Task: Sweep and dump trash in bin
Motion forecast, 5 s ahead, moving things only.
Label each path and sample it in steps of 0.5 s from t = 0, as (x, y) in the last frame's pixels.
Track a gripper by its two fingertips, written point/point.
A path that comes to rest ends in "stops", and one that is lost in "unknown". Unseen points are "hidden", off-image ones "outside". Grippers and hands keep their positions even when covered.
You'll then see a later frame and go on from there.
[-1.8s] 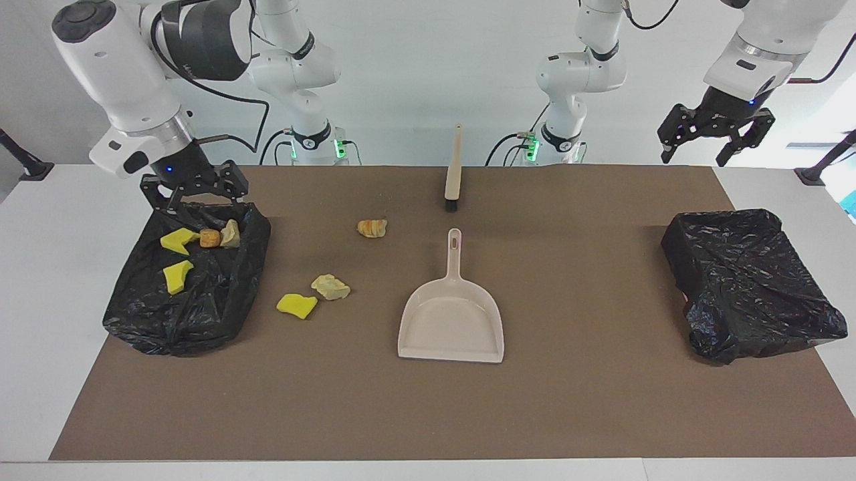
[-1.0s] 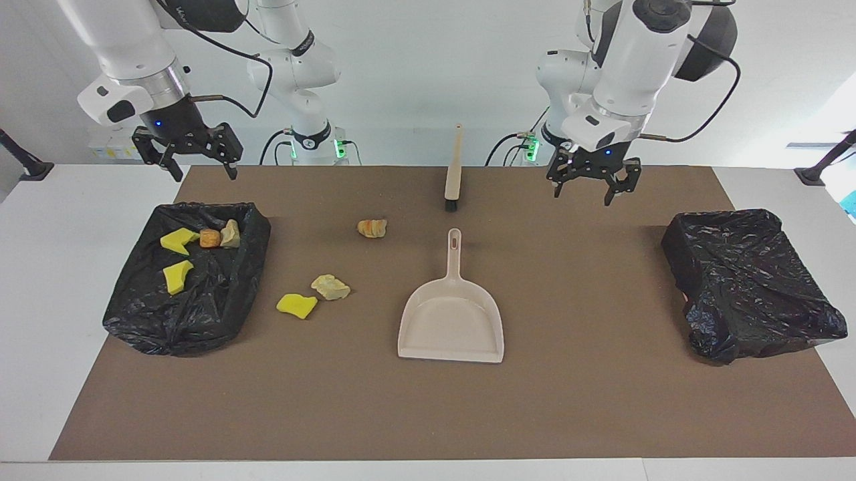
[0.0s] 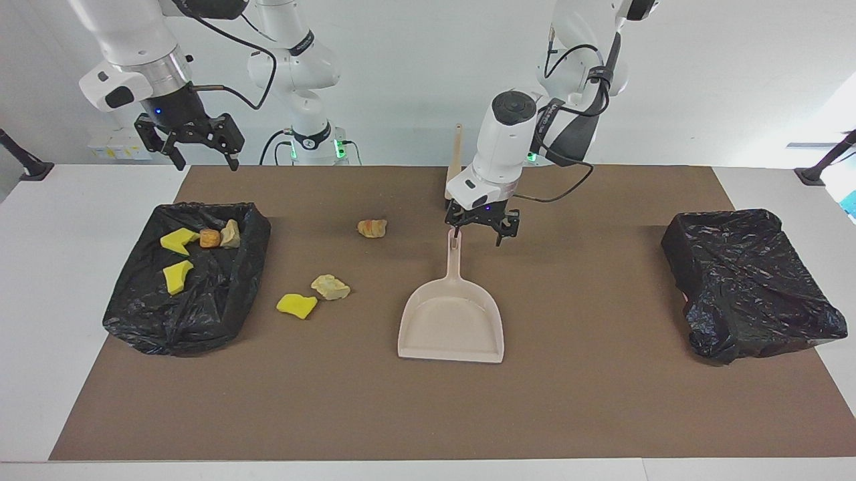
beige dustpan: (452, 315) (452, 315) (452, 315) (452, 315) (449, 316) (454, 315) (472, 312) (490, 308) (509, 303) (523, 293) (525, 280)
robot's left gripper: (459, 236)/(497, 243) (445, 237)/(482, 245) (441, 251)/(477, 258) (439, 259)/(474, 265) (449, 265)/(461, 268) (457, 265)/(469, 268) (487, 257)/(499, 261) (517, 259)/(528, 266) (557, 261)/(566, 271) (581, 261)/(588, 271) (576, 252)/(581, 263)
robot's right gripper: (184, 168)/(233, 168) (191, 163)/(240, 163) (191, 164)/(239, 165) (210, 164)/(258, 166) (216, 165)/(263, 166) (256, 159)/(300, 160) (305, 156)/(347, 158) (371, 151)/(410, 155) (421, 140)/(455, 145) (440, 137)/(470, 142) (440, 144)/(469, 149)

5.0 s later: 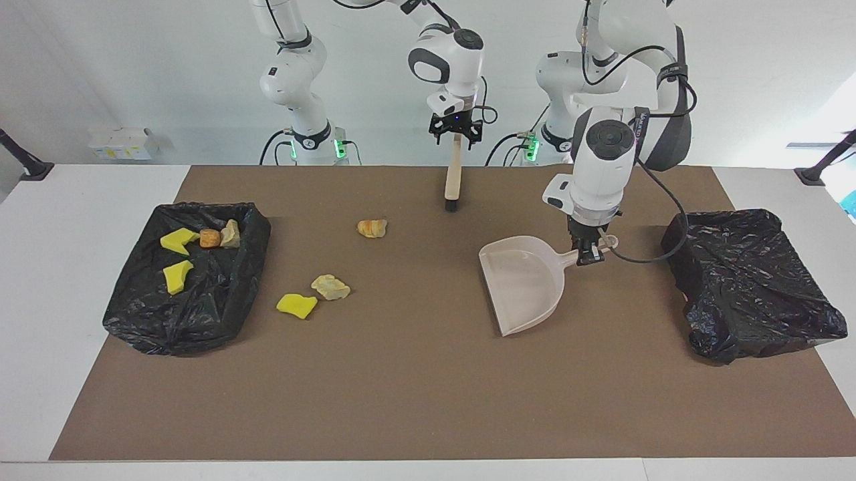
beige dustpan: (526, 281) (511, 270) (497, 263) (488, 258) (488, 257) (488, 255) (487, 254) stops
beige brush with black bristles: (453, 174) (453, 174) (447, 172) (445, 178) (430, 196) (390, 227) (328, 258) (271, 273) (283, 272) (333, 262) (397, 242)
yellow sponge scrap: (297, 306) (297, 306) (297, 306) (297, 306) (297, 306) (297, 306) (297, 306) (297, 306) (309, 301) (358, 288) (424, 275)
pale beige crumpled scrap: (330, 286) (330, 286) (330, 286) (330, 286) (330, 286) (330, 286) (330, 286) (330, 286) (334, 285) (366, 276) (419, 258)
robot's left gripper: (577, 252)/(582, 263) (560, 246)/(564, 256) (545, 244)/(549, 254) (538, 242)/(541, 251) (537, 240)/(541, 250) (537, 239)/(541, 248) (536, 237)/(540, 246) (532, 235)/(536, 244) stops
robot's right gripper: (440, 144)/(469, 149) (442, 147)/(464, 151) (449, 149)/(457, 151) (449, 152)/(457, 154) (430, 165)/(440, 165) (391, 192)/(401, 192) (332, 221)/(342, 221) (266, 237)/(277, 237) (270, 239)/(281, 239) (324, 232)/(334, 231) (384, 213)/(393, 212)

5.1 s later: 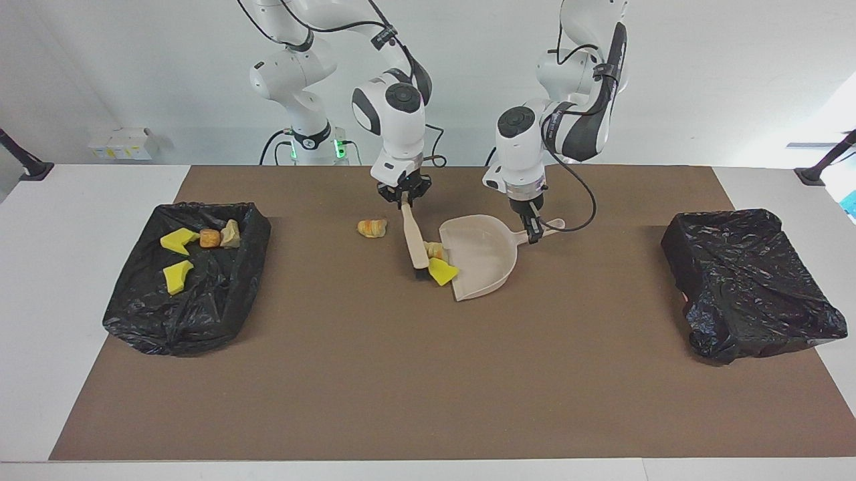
beige brush with black bristles: (413, 237) (449, 231) (401, 205) (367, 198) (348, 193) (368, 211) (401, 229) (446, 233) (458, 227) (442, 216) (423, 204)
yellow sponge scrap: (441, 271) (474, 271) (475, 279) (475, 279) (475, 279) (475, 279) (475, 279) (478, 279) (480, 281) (481, 283) (485, 286)
pale beige crumpled scrap: (433, 253) (473, 251) (472, 259) (472, 259) (472, 259) (472, 259) (472, 259) (481, 262) (491, 266) (495, 268) (498, 270)
orange-brown bread piece: (372, 228) (372, 228) (372, 228) (372, 228) (372, 228) (387, 232) (414, 237) (459, 243) (482, 244) stops
robot's right gripper: (399, 208)/(408, 207) (439, 203)/(448, 201) (399, 169)/(409, 170) (382, 165)/(391, 169) (364, 158)/(372, 163) (378, 182)/(386, 186) (409, 198)/(417, 200) (452, 202)/(461, 203) (463, 196)/(472, 196) (432, 178)/(441, 177) (411, 169)/(421, 168)

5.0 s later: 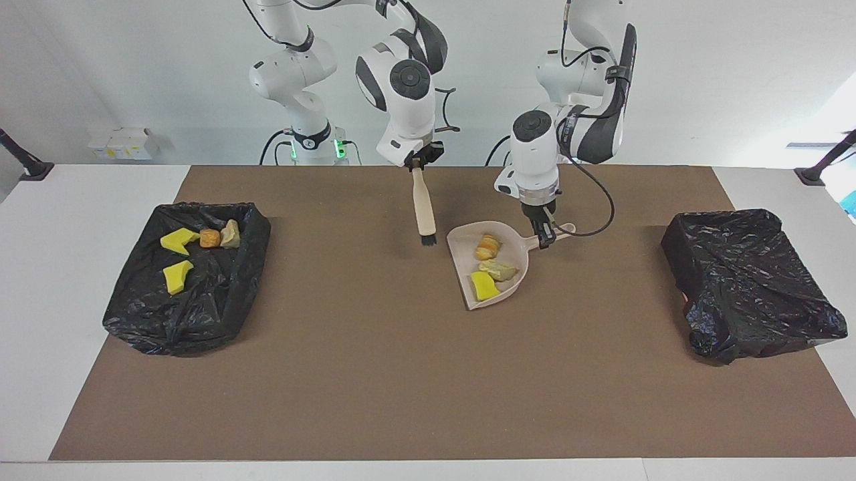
beige dustpan: (491, 261) (512, 268) (568, 269) (640, 262) (712, 243) (739, 234) (767, 231) (797, 226) (804, 223) (810, 227) (820, 233)
beige brush with black bristles: (423, 204) (441, 199) (457, 204) stops
yellow sponge scrap: (484, 286) (504, 294) (565, 296) (645, 291) (722, 272) (752, 261) (783, 258) (810, 255) (804, 256) (803, 263) (779, 289)
pale beige crumpled scrap: (498, 270) (519, 278) (577, 278) (649, 270) (721, 249) (750, 240) (782, 236) (814, 233) (814, 234) (812, 240) (742, 244)
orange-brown bread piece: (487, 247) (507, 255) (559, 255) (625, 246) (690, 227) (717, 218) (748, 215) (781, 210) (782, 210) (779, 216) (723, 257)
robot's left gripper: (539, 239)/(544, 248) (564, 246)/(569, 255) (619, 243)/(627, 252) (699, 228)/(710, 237) (761, 204)/(775, 213) (829, 182)/(845, 190) outside outside outside outside outside
robot's right gripper: (411, 170)/(421, 168) (430, 169)/(439, 168) (448, 177)/(456, 177) (439, 173)/(465, 173) (413, 174)/(449, 174) (364, 179)/(405, 174) (278, 187)/(322, 177) (218, 188)/(267, 184) (198, 183)/(246, 183) (189, 183)/(237, 184) (183, 181)/(230, 183)

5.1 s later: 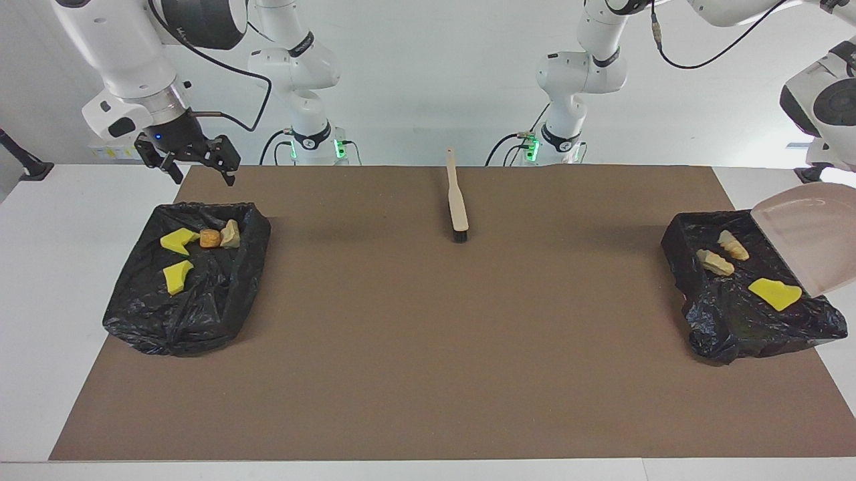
beige dustpan: (821, 234) (834, 236) (830, 240) (798, 251) (745, 267) (665, 280) (617, 287) (559, 305) (544, 310) (510, 322) (481, 332)
robot's left gripper: outside outside outside outside (782, 219)/(795, 228) (705, 225)/(719, 233) (650, 229)/(664, 235) (573, 247)/(587, 250) (526, 261)/(539, 262) (495, 272)/(509, 271) (463, 280)/(476, 280)

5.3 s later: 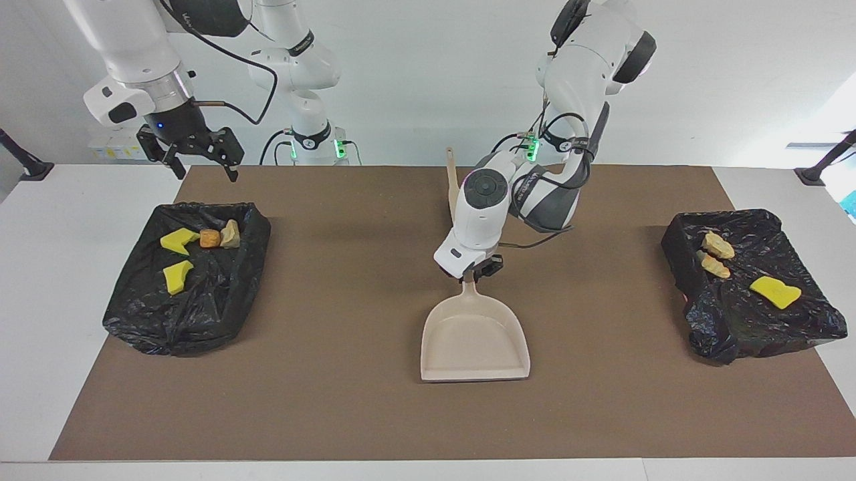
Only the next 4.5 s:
robot's left gripper: (462, 281)/(475, 281) (461, 282)/(474, 282) (454, 285)/(488, 283) (485, 291)/(524, 286) (535, 292)/(575, 285) (598, 266)/(641, 262) (649, 217)/(695, 215) (670, 175)/(719, 176) (684, 157)/(733, 158) (686, 153)/(736, 154)

